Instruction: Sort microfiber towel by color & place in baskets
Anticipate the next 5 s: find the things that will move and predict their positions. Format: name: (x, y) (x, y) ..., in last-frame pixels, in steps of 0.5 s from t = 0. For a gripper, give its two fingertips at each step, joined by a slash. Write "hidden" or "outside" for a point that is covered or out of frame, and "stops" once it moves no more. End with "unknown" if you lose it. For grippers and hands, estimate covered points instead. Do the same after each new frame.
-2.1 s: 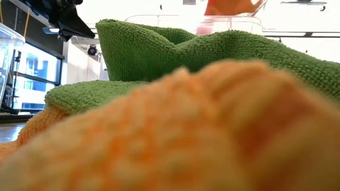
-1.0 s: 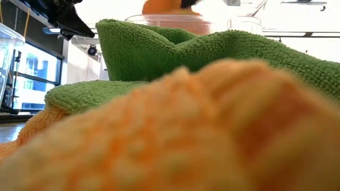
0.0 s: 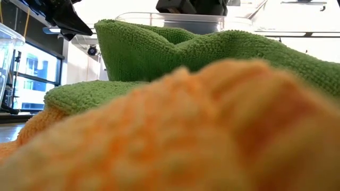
orange microfiber towel: hidden hidden hidden hidden hidden hidden hidden hidden hidden (87, 58) (118, 27)
robot's left gripper: (93, 33)/(93, 33) (90, 37)/(90, 37) (91, 36)/(91, 36) (104, 36)/(105, 33) (99, 64)/(102, 63) (92, 90)/(95, 91) (88, 100)/(90, 102) (83, 101)/(84, 104) (87, 77)/(87, 78) (89, 14)/(89, 14) outside
robot's right gripper: (180, 84)/(183, 85) (176, 57)/(184, 62) (205, 41)/(206, 41) (248, 38)/(248, 38) (270, 57)/(270, 57) (274, 54)/(274, 54) (274, 54)/(274, 54) (274, 54)/(274, 54) (274, 54)/(274, 54) (272, 54)/(272, 54) (269, 52)/(269, 52)

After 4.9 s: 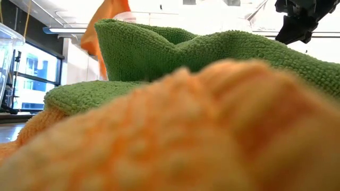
orange microfiber towel: (108, 33) (160, 4) (175, 7) (170, 31) (173, 45) hidden hidden hidden hidden hidden hidden
robot's left gripper: outside outside outside (173, 4)/(173, 4) (176, 20)/(176, 20) (170, 58)/(170, 58) (173, 90)/(173, 90) (181, 100)/(181, 100) (179, 102)/(183, 100) (178, 46)/(183, 41) (158, 26)/(161, 22)
robot's right gripper: (269, 52)/(269, 52) (269, 52)/(269, 52) (268, 52)/(268, 52) (268, 52)/(268, 52) (268, 52)/(268, 52) (269, 52)/(269, 52) (269, 52)/(269, 52) (270, 52)/(270, 52) (271, 52)/(271, 52) (272, 52)/(272, 52) (263, 40)/(263, 42)

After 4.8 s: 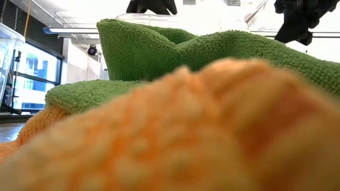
green microfiber towel: hidden hidden hidden hidden hidden (287, 51) (253, 23) (231, 11) (223, 10) (216, 8) (187, 5)
clear plastic basket: (182, 68) (182, 68) (182, 68) (166, 68) stops
robot's left gripper: (172, 20)/(175, 15) (140, 32)/(142, 28) (112, 25)/(113, 21) (106, 24)/(107, 20) (112, 18)/(113, 13) outside outside outside outside outside outside
robot's right gripper: (270, 51)/(270, 51) (264, 57)/(266, 63) (305, 102)/(313, 102) (333, 136)/(335, 133) (337, 115)/(337, 114) (276, 32)/(277, 32) (256, 0)/(256, 0) outside outside outside outside

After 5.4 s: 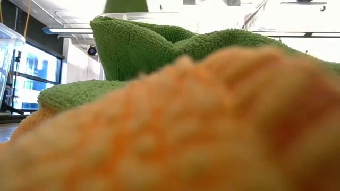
green microfiber towel: (126, 5) (47, 8) (13, 25) hidden hidden hidden hidden hidden hidden hidden hidden
robot's right gripper: outside/(244, 1) outside/(244, 2) (244, 1)/(246, 5) (244, 1)/(247, 5) (244, 1)/(247, 5) (245, 3)/(249, 7) (246, 5)/(250, 8) (247, 5)/(251, 8) (247, 5)/(251, 8) (246, 4)/(250, 7) (241, 4)/(245, 8)

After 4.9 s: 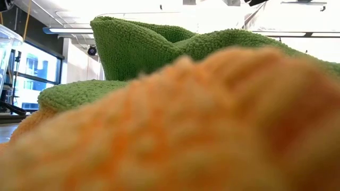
robot's left gripper: outside (76, 17)/(75, 12) (120, 27)/(121, 24) (121, 38)/(123, 35) (123, 36)/(126, 32) stops
robot's right gripper: (244, 4)/(248, 7) (223, 18)/(229, 22) (193, 44)/(198, 47) (174, 65)/(177, 67) (165, 90)/(168, 91) (163, 107)/(167, 108) (163, 110)/(166, 111) (157, 108)/(160, 108) (157, 107)/(157, 107) (155, 91)/(155, 91) (159, 93)/(160, 93)

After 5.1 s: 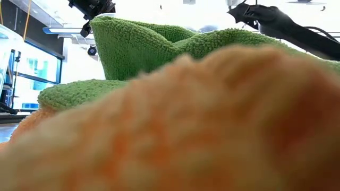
robot's left gripper: (123, 36)/(126, 33) (123, 36)/(126, 32) (123, 36)/(126, 32) (123, 36)/(126, 32) (122, 36)/(125, 33) (120, 31)/(122, 27) (114, 32)/(115, 28) (109, 36)/(110, 32) (109, 35)/(110, 31) (106, 37)/(107, 34) (106, 37)/(107, 34)
robot's right gripper: (160, 100)/(161, 100) (155, 110)/(158, 109) (153, 108)/(156, 108) (152, 108)/(153, 108) (155, 82)/(155, 82) (169, 25)/(169, 25) outside outside outside outside outside

